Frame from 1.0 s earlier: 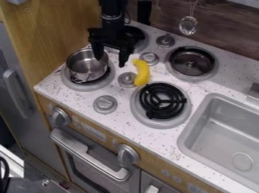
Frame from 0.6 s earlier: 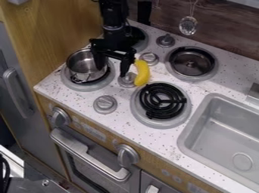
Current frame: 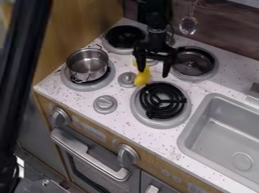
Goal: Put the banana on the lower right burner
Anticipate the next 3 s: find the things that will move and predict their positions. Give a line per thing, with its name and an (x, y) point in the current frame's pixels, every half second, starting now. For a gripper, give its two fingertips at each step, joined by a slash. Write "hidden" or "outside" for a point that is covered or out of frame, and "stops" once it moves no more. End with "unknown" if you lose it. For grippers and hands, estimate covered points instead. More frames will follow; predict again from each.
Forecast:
yellow toy banana: (142, 73) (144, 72) (143, 72) (143, 74) (144, 82) (150, 90) (159, 100)
black robot gripper: (141, 72)/(164, 77) (136, 73)/(159, 78) (132, 78)/(152, 80) (135, 81)/(150, 84) (135, 88)/(152, 93) (140, 96)/(158, 101) (148, 104)/(168, 110)

